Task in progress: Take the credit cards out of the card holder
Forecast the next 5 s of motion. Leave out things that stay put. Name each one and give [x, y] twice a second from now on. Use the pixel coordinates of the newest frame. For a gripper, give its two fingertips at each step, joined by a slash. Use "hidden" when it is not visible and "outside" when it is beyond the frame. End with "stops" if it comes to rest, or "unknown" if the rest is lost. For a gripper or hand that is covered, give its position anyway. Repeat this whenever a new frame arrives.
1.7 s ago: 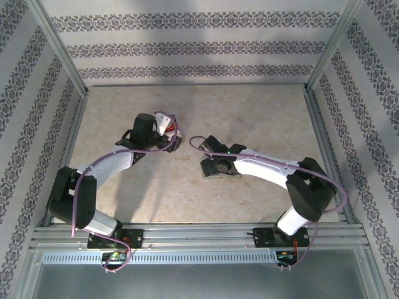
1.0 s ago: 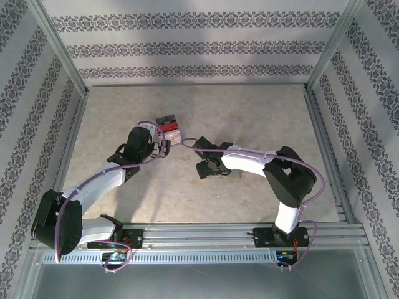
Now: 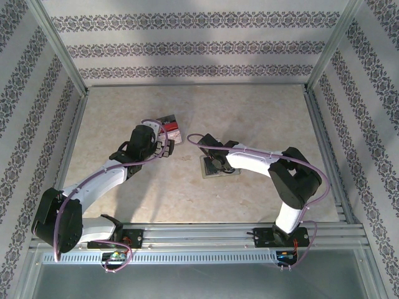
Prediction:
robot's left gripper: [149, 136]/[171, 141] [155, 137]/[177, 142] [177, 153]/[195, 160] [186, 161]/[195, 163] [195, 166]/[201, 167] [200, 164]/[204, 165] stops
robot's right gripper: [212, 167]/[222, 164] [223, 165]/[233, 163] [232, 166]/[240, 165] [227, 163]/[235, 163] [215, 164]/[221, 164] [213, 163]/[219, 164] [211, 163]/[217, 165] [212, 164]/[218, 165] [210, 164]/[216, 166] [208, 160]/[213, 163] [206, 160]/[211, 163]

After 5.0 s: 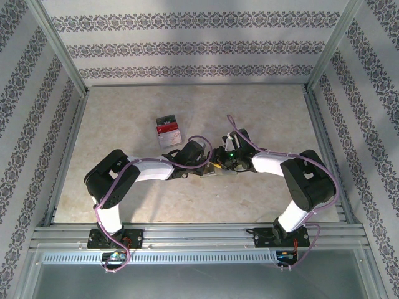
black VIP card: [210, 164] [210, 163] [211, 163] [214, 162] [217, 161] [220, 158] [216, 160] [212, 160] [211, 156] [209, 153] [211, 142]
robot's left gripper: [203, 165]/[203, 165] [203, 164]/[203, 164] [203, 164]/[203, 164] [203, 164]/[203, 164] [202, 164]/[203, 164] [202, 147]/[213, 152] [204, 150]/[212, 162] [205, 159]/[207, 164] [207, 163]/[207, 163] [204, 153]/[204, 153] [205, 141]/[205, 141]
robot's right gripper: [206, 160]/[211, 163] [209, 159]/[212, 162] [212, 158]/[215, 160] [216, 161]/[217, 161] [225, 161]/[225, 161] [228, 156]/[228, 156] [220, 157]/[220, 157] [213, 164]/[213, 164] [213, 163]/[214, 161] [220, 159]/[224, 152] [219, 151]/[222, 146]

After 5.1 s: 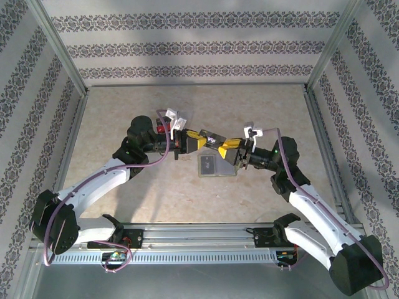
black VIP card: [212, 140] [212, 140] [211, 140] [208, 148] [203, 158] [201, 162] [199, 159] [190, 146] [177, 129] [166, 115] [165, 118]
robot's left gripper: [206, 140]/[206, 140] [206, 139]/[206, 139] [205, 137]/[206, 142] [198, 126]/[200, 136] [198, 143]/[199, 153] [201, 155]/[201, 162] [200, 160]/[200, 161] [186, 132]/[186, 132] [176, 116]/[176, 116] [169, 115]/[169, 115] [166, 116]/[166, 116]
robot's right gripper: [219, 149]/[221, 145] [214, 147]/[214, 146] [214, 147]/[214, 147] [216, 158]/[216, 158] [209, 168]/[209, 168] [207, 170]/[207, 170] [207, 171]/[208, 168] [212, 164]/[224, 151] [221, 152]/[237, 145] stops

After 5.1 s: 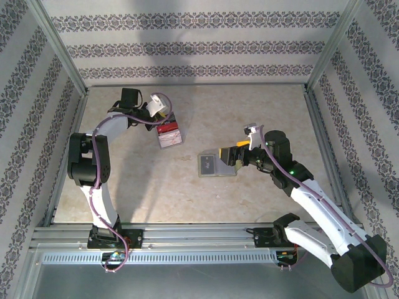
robot's left gripper: [166, 117]/[166, 117] [165, 119]/[165, 119] [164, 119]/[164, 119] [165, 116]/[167, 121] [163, 115]/[168, 124] [160, 116]/[172, 131] [166, 126]/[182, 140] [140, 141]/[162, 142] [139, 145]/[160, 143] [143, 144]/[164, 142] [153, 141]/[174, 141]
robot's right gripper: [220, 150]/[236, 145] [220, 150]/[236, 145] [220, 151]/[235, 145] [220, 151]/[235, 146] [220, 151]/[236, 146] [217, 158]/[233, 154] [201, 166]/[216, 160] [201, 170]/[216, 165] [205, 170]/[216, 166] [207, 168]/[217, 165] [216, 165]/[227, 162]

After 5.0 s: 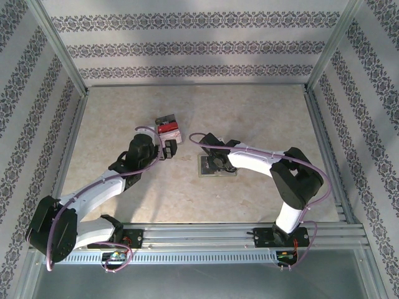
robot's left gripper: [153, 141]/[173, 141] [170, 149]/[190, 151] [187, 154]/[202, 157] [192, 159]/[202, 162] [193, 161]/[201, 162] [195, 165]/[200, 166] [197, 167]/[201, 168] stops
robot's right gripper: [216, 165]/[227, 162] [226, 165]/[236, 163] [237, 165]/[245, 164] [235, 161]/[245, 162] [221, 162]/[230, 164] [214, 162]/[221, 163] [212, 163]/[218, 164] [209, 161]/[215, 162] [209, 163]/[215, 165] [206, 163]/[213, 165] [206, 162]/[212, 164]

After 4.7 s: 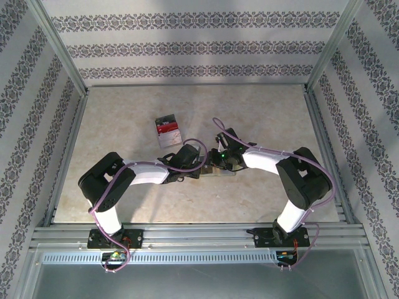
black VIP card: [206, 164] [206, 164] [206, 164] [206, 163] [208, 162] [209, 162] [211, 161] [214, 160] [219, 160] [222, 158] [220, 156]
robot's left gripper: [199, 168]/[200, 168] [199, 168]/[200, 168] [199, 168]/[200, 168] [199, 168]/[200, 168] [199, 168]/[200, 168] [199, 168]/[200, 168] [199, 168]/[200, 168] [199, 168]/[200, 168] [198, 167]/[201, 168] [200, 148]/[211, 153] [206, 144]/[214, 154]
robot's right gripper: [206, 163]/[212, 164] [205, 162]/[210, 164] [204, 163]/[208, 165] [207, 160]/[210, 163] [210, 160]/[212, 162] [210, 160]/[212, 161] [213, 159]/[214, 160] [217, 160]/[218, 161] [224, 157]/[224, 157] [226, 154]/[226, 154] [223, 157]/[223, 157]

